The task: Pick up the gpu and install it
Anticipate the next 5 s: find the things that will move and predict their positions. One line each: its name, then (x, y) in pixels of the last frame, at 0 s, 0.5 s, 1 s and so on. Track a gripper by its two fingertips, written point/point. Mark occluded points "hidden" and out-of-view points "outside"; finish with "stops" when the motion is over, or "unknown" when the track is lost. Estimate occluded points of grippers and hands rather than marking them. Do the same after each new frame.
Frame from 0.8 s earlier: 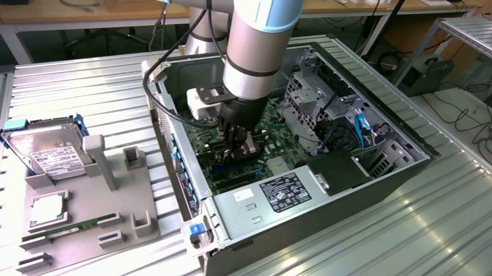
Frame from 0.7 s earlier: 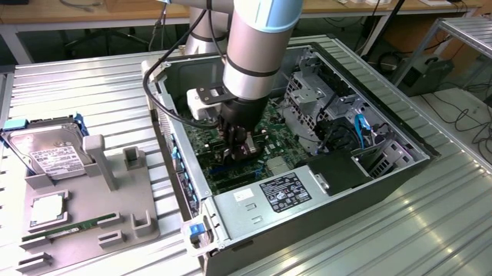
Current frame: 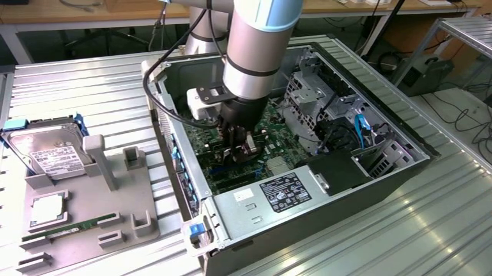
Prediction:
gripper: (227, 149)/(234, 163) (228, 144)/(235, 158) (228, 138)/(236, 152) (237, 140)/(240, 146) (246, 141)/(246, 141) (246, 141)/(246, 141) (246, 141)/(246, 141) (237, 143)/(237, 144) (230, 146)/(230, 147) (228, 148)/(228, 148) (227, 150)/(227, 150)

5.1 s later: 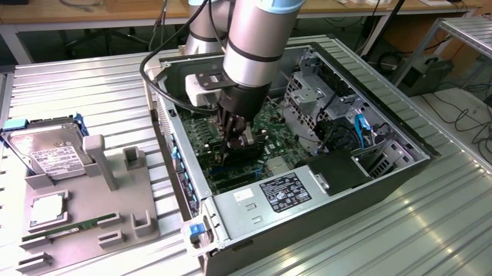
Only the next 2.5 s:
gripper: (227, 150)/(227, 150) (226, 151)/(226, 151) (226, 149)/(226, 150) (228, 146)/(228, 146) (235, 144)/(235, 144) (242, 141)/(242, 142)

